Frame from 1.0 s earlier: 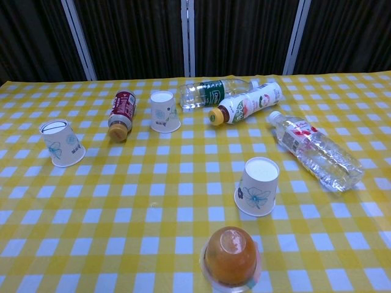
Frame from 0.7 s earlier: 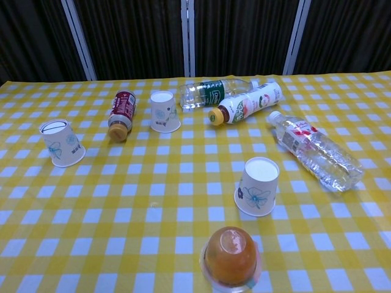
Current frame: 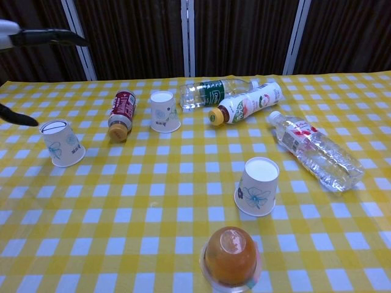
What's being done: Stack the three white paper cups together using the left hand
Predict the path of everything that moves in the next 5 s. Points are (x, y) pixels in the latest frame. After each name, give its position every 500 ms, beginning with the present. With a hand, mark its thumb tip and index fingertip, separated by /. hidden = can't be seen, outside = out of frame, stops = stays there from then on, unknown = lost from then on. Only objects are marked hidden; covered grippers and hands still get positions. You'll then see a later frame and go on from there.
white paper cup with flower print: (257, 186) (257, 186) (257, 186) (257, 186) (257, 183) (229, 120) (170, 79) (156, 78) (162, 101) (164, 107) (164, 107)
five-fingered robot hand: (37, 124)/(88, 45) (175, 132)/(247, 65) (242, 176)/(331, 126) (249, 194)/(320, 160) (259, 190)/(280, 179) (233, 125)/(248, 112) (174, 81)/(185, 68) (159, 81)/(169, 67) (158, 89)/(182, 60) (151, 81)/(185, 29) (58, 107)/(100, 53)

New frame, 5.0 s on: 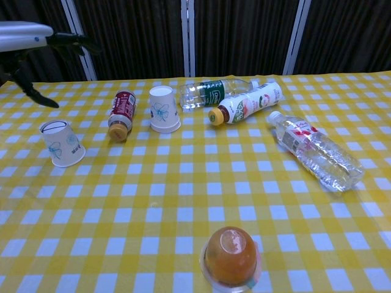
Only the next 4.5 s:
white paper cup with black line on its base: (62, 143) (62, 143) (62, 143) (63, 123) (90, 80) (131, 64) (149, 70) (156, 80) (161, 96) (163, 103)
five-fingered robot hand: (58, 107)/(100, 53) (34, 135)/(74, 91) (51, 146)/(74, 120) (52, 125)/(66, 101) (80, 81)/(92, 55) (123, 64)/(131, 38) (142, 69)/(150, 44) (149, 73)/(160, 42) (150, 74)/(169, 29) (92, 66)/(104, 10)

